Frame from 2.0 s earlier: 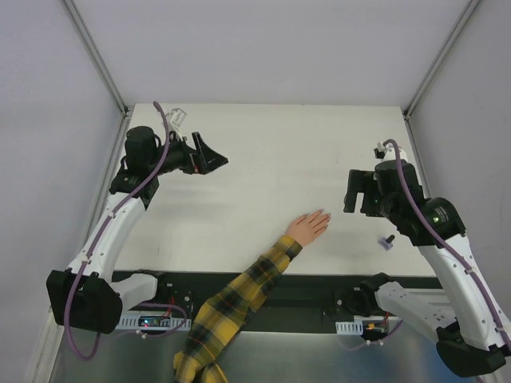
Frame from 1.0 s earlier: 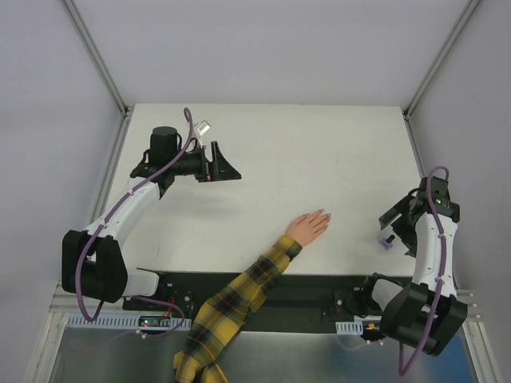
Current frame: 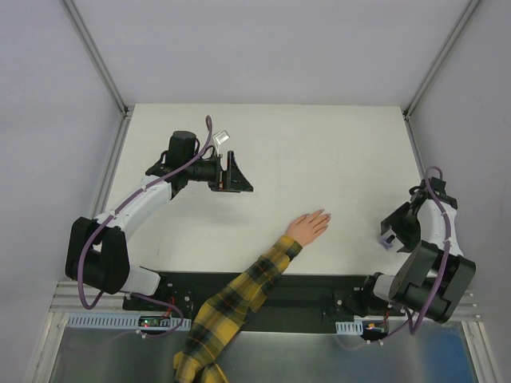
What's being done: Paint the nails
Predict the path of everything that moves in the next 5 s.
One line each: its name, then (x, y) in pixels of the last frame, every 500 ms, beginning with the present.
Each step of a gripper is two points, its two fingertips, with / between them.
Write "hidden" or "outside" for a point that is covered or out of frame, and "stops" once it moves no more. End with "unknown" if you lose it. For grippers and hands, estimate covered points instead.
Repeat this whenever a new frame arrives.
purple nail polish bottle: (386, 243) (388, 245) (376, 224) (331, 217) (307, 232) (296, 218) (289, 207) (276, 215) stops
black brush cap: (390, 239) (391, 240) (379, 219) (338, 216) (316, 231) (305, 216) (299, 206) (285, 213) (281, 211) stops
robot's left gripper: (241, 189)/(253, 188) (241, 189)/(253, 188) (241, 189)/(253, 188) (264, 205)/(275, 209) (277, 209)/(278, 214) (273, 218)/(274, 233) (276, 199)/(281, 222) (279, 208)/(281, 221) (280, 209)/(281, 219) (279, 215)/(280, 220) (282, 217)/(283, 222)
robot's right gripper: (384, 235)/(399, 250) (389, 240)/(396, 247) (382, 230)/(386, 232) (335, 216)/(339, 215) (312, 232)/(314, 230) (305, 205)/(308, 204) (299, 206)/(302, 206) (284, 212)/(288, 213) (280, 211)/(283, 211) (279, 211)/(282, 211) (285, 210)/(300, 209)

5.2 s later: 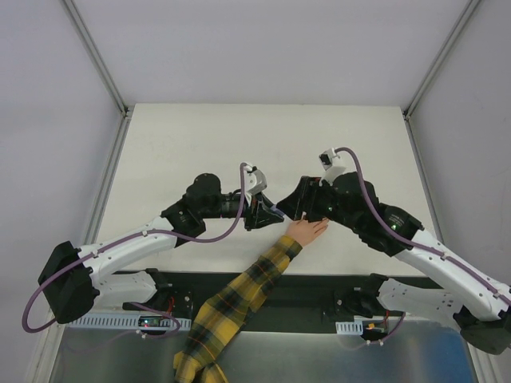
purple nail polish bottle: (276, 211) (275, 207) (276, 206) (276, 206) (274, 206) (273, 206) (273, 208) (275, 213) (276, 218) (266, 199) (251, 185)
black brush cap: (283, 207) (280, 201) (281, 199) (281, 199) (278, 199) (278, 200) (276, 201) (277, 206) (277, 211) (269, 191) (255, 177)
robot's left gripper: (282, 213)/(284, 218) (279, 207)/(281, 212) (277, 202)/(283, 216) (277, 202)/(283, 215) (279, 207)/(281, 211) (279, 207)/(281, 212) (279, 207)/(281, 212) (279, 208)/(280, 212) (282, 227)/(281, 232) (271, 197)/(273, 201) (255, 182)/(258, 185)
robot's right gripper: (278, 204)/(293, 202) (275, 194)/(280, 194) (278, 196)/(282, 195) (278, 195)/(282, 195) (274, 196)/(278, 196) (276, 198)/(290, 196) (273, 196)/(285, 195) (276, 193)/(278, 193) (272, 214)/(272, 211) (273, 184)/(292, 177) (252, 169)/(265, 169)

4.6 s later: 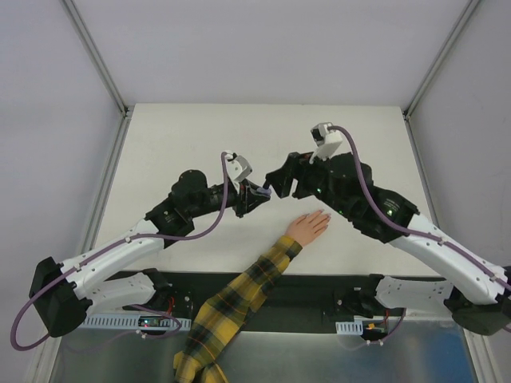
purple nail polish bottle: (263, 191) (248, 184) (255, 190) (264, 203) (256, 188) (253, 188) (262, 197) (264, 207) (259, 195) (261, 201) (263, 205)
black brush cap: (267, 184) (252, 176) (257, 181) (264, 193) (259, 179) (255, 180) (263, 189) (263, 197) (259, 185) (262, 189) (264, 194)
robot's left gripper: (267, 192)/(269, 196) (254, 182)/(258, 185) (261, 191)/(263, 194) (272, 206)/(271, 211) (261, 187)/(263, 191) (256, 184)/(259, 188) (269, 202)/(269, 207) (270, 208)/(270, 212) (264, 195)/(266, 200) (266, 203)/(267, 208) (270, 208)/(269, 213)
robot's right gripper: (268, 173)/(288, 169) (251, 169)/(260, 168) (256, 175)/(258, 175) (261, 191)/(261, 189) (256, 176)/(274, 170) (251, 173)/(256, 173) (257, 190)/(258, 188) (257, 193)/(266, 182) (254, 178)/(266, 173) (259, 185)/(262, 183) (261, 190)/(263, 187)

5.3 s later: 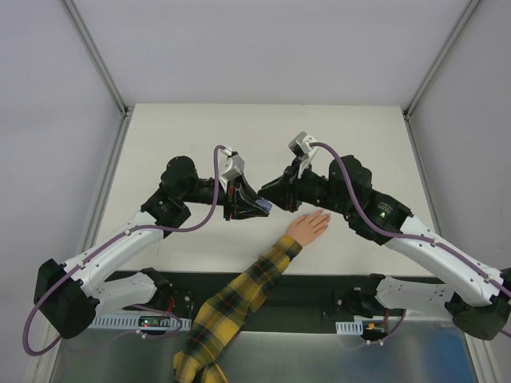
black brush cap: (263, 195) (263, 194) (263, 194) (264, 193) (265, 193) (267, 192) (267, 192) (267, 192) (285, 186) (314, 187) (342, 208)
robot's right gripper: (260, 190)/(262, 187) (262, 189)/(264, 187) (260, 191)/(262, 188) (262, 189)/(264, 186) (262, 188)/(264, 186) (264, 188)/(266, 186) (264, 188)/(266, 186) (265, 188)/(267, 185) (268, 185)/(270, 182) (325, 174)/(328, 173) (346, 210)/(350, 211)

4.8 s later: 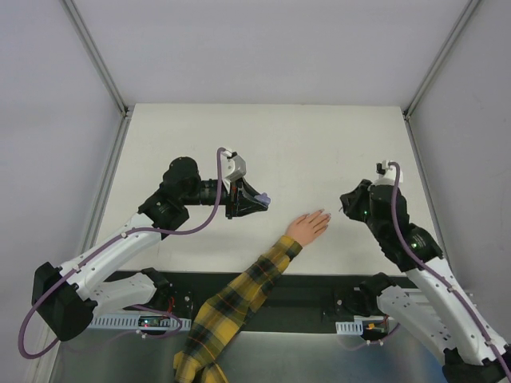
black brush cap: (343, 203) (339, 218) (333, 213) (331, 214) stops
robot's right gripper: (344, 197)/(347, 198) (338, 213)/(341, 214) (331, 209)/(334, 210) (330, 211)/(333, 211) stops

